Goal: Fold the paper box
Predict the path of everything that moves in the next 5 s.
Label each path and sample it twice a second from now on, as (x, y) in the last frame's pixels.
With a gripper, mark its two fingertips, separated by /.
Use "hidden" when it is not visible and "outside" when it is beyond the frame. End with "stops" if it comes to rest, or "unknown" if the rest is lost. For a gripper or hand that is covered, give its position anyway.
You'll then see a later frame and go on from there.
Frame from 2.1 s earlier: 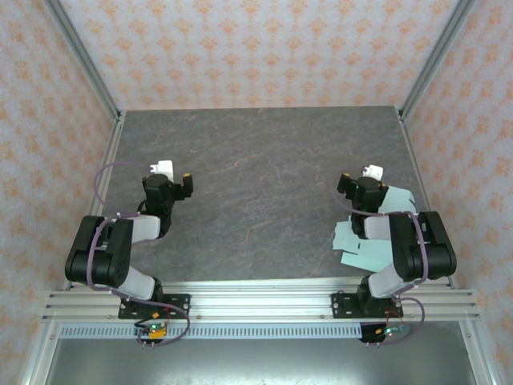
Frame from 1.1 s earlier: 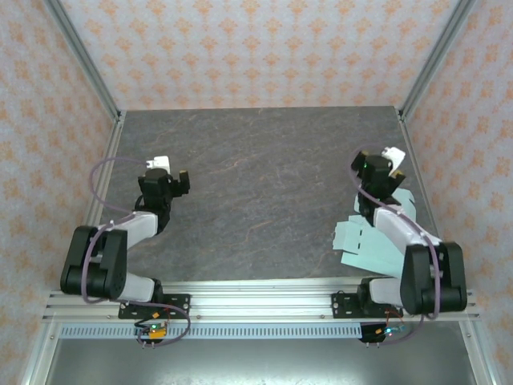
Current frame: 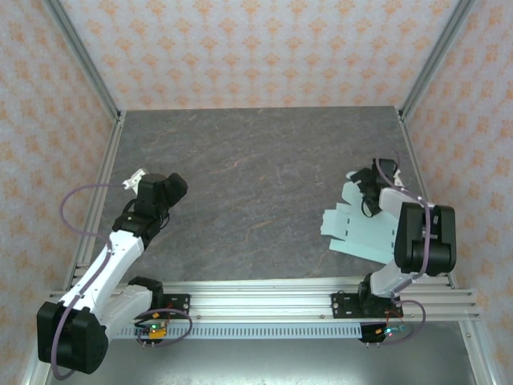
light blue paper box: (368, 221) (283, 189) (256, 195) (256, 195) (256, 195) (256, 193) (254, 191) (254, 185) (266, 177) (273, 174) (276, 172)
robot's left gripper: (154, 200)/(176, 181) (159, 204)/(180, 185) (180, 207)/(202, 191) (201, 199)/(224, 186) (214, 186)/(237, 174) (221, 189)/(243, 177) (224, 197)/(246, 186) (213, 175)/(236, 163) (201, 162)/(223, 148) (182, 169)/(199, 149) (206, 198)/(225, 182)
robot's right gripper: (358, 180)/(372, 202) (265, 159)/(283, 173) (266, 159)/(283, 175) (298, 195)/(311, 218) (291, 200)/(293, 225) (292, 199)/(292, 215) (293, 199)/(294, 208) (294, 198)/(294, 198) (305, 167)/(305, 167) (237, 177)/(255, 173) (273, 173)/(296, 181)

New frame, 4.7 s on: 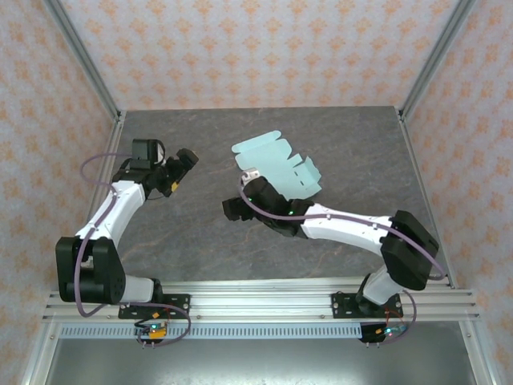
light blue paper box: (276, 172) (276, 172) (276, 172) (280, 176) (284, 180) (275, 173) (263, 180) (262, 204) (267, 210) (273, 206) (276, 198)
robot's left gripper: (179, 182)/(195, 162) (224, 204)/(245, 191) (240, 193)/(253, 186) (248, 197)/(251, 196) (256, 203)/(256, 203) (253, 206)/(260, 198) (195, 171)/(216, 154) (208, 185)/(232, 179) (228, 184)/(241, 186) (240, 184)/(241, 184) (242, 178)/(243, 178)
robot's right gripper: (228, 202)/(250, 194) (301, 182)/(318, 199) (316, 166)/(335, 176) (313, 173)/(332, 184) (296, 202)/(307, 221) (291, 197)/(293, 200) (291, 176)/(292, 176) (285, 177)/(286, 175) (281, 178)/(282, 174) (266, 163)/(277, 150) (264, 156)/(273, 173)

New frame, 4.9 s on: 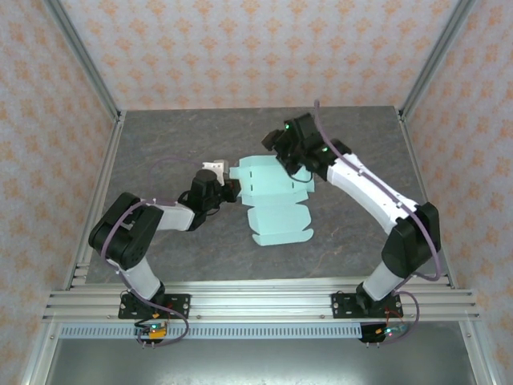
light blue paper box: (275, 198) (280, 197) (276, 187) (274, 179) (274, 176) stops
robot's left gripper: (239, 182)/(239, 182) (244, 180)/(244, 180) (241, 179)/(241, 179) (220, 177)/(234, 177) (215, 192)/(230, 195) (228, 180)/(239, 184) (239, 183)/(249, 187) (244, 183)/(251, 186) (242, 187)/(249, 192) (232, 170)/(245, 175) (237, 175)/(248, 179)
robot's right gripper: (267, 144)/(280, 159) (274, 147)/(276, 166) (271, 156)/(271, 159) (263, 149)/(263, 150) (255, 152)/(255, 153) (255, 156)/(255, 156) (257, 157)/(257, 157) (260, 156)/(260, 157) (259, 160)/(259, 160) stops

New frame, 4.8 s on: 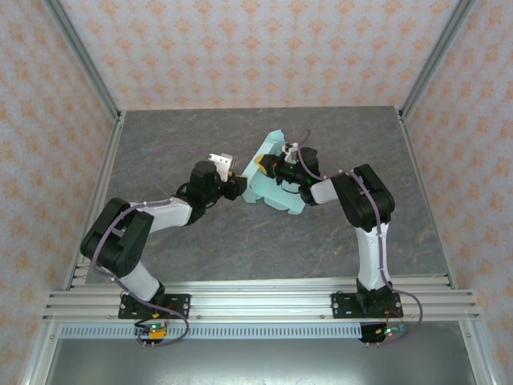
light blue paper box: (275, 175) (277, 174) (272, 175) (269, 175) (270, 173) (272, 171) (273, 169) (273, 169) (274, 174) (276, 181) (278, 186)
robot's left gripper: (234, 175)/(245, 178) (245, 171)/(253, 173) (237, 175)/(247, 178) (219, 189)/(232, 192) (200, 181)/(217, 177) (226, 182)/(236, 172) (224, 199)/(238, 182) (231, 194)/(245, 176) (232, 189)/(232, 188) (234, 176)/(234, 176) (241, 168)/(241, 168)
robot's right gripper: (255, 162)/(255, 162) (257, 160)/(257, 160) (251, 161)/(251, 162) (247, 156)/(247, 160) (243, 164)/(245, 172) (250, 164)/(255, 171) (259, 163)/(264, 170) (263, 163)/(268, 169) (269, 157)/(273, 166) (266, 145)/(268, 166) (269, 152)/(269, 153)

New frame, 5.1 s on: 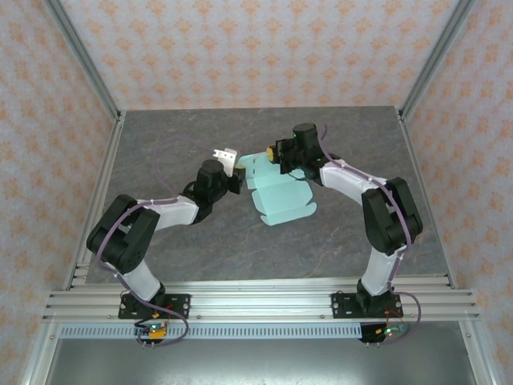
light blue paper box: (278, 186) (280, 182) (284, 184) (286, 183) (288, 183) (290, 182) (287, 179) stops
robot's left gripper: (238, 167)/(242, 168) (230, 164)/(242, 166) (232, 166)/(244, 167) (233, 162)/(247, 163) (244, 166)/(256, 167) (246, 164)/(256, 166) (243, 166)/(253, 168) (247, 169)/(257, 171) (235, 187)/(248, 190) (226, 183)/(239, 188) (246, 181)/(252, 184)

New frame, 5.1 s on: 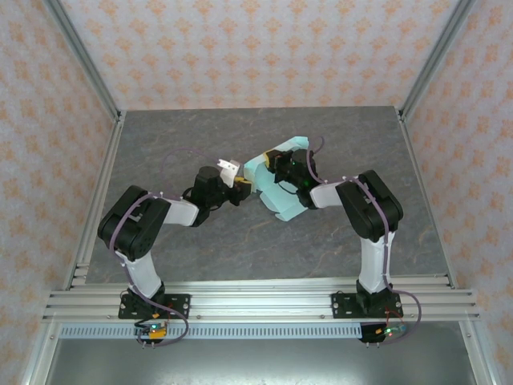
light blue paper box: (283, 180) (284, 180) (286, 180) (284, 182) (282, 184) (281, 186) (280, 189) (277, 191) stops
robot's left gripper: (247, 181)/(252, 184) (256, 185)/(261, 188) (256, 182)/(264, 187) (256, 182)/(264, 186) (256, 182)/(264, 186) (251, 178)/(258, 180) (247, 179)/(257, 183) (227, 170)/(239, 174) (245, 166)/(253, 170) (247, 172)/(257, 178) (246, 179)/(257, 186)

